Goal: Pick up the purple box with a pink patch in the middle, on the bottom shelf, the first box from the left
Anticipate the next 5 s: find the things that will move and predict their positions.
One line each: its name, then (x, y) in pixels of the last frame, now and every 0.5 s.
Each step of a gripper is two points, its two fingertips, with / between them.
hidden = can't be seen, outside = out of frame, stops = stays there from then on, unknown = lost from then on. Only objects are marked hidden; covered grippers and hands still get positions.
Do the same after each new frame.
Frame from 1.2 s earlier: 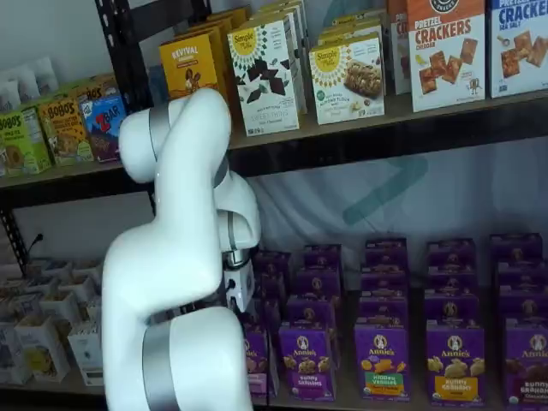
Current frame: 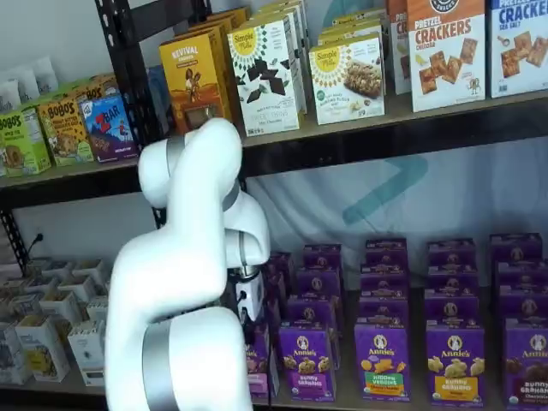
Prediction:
gripper: (250, 341)/(259, 316) (252, 347)/(261, 323) (251, 352)/(260, 328) (252, 351)/(260, 331) (254, 351)/(261, 333) (255, 351)/(262, 333) (254, 351)/(260, 333) (253, 350)/(258, 337) (254, 349)/(258, 339) stops

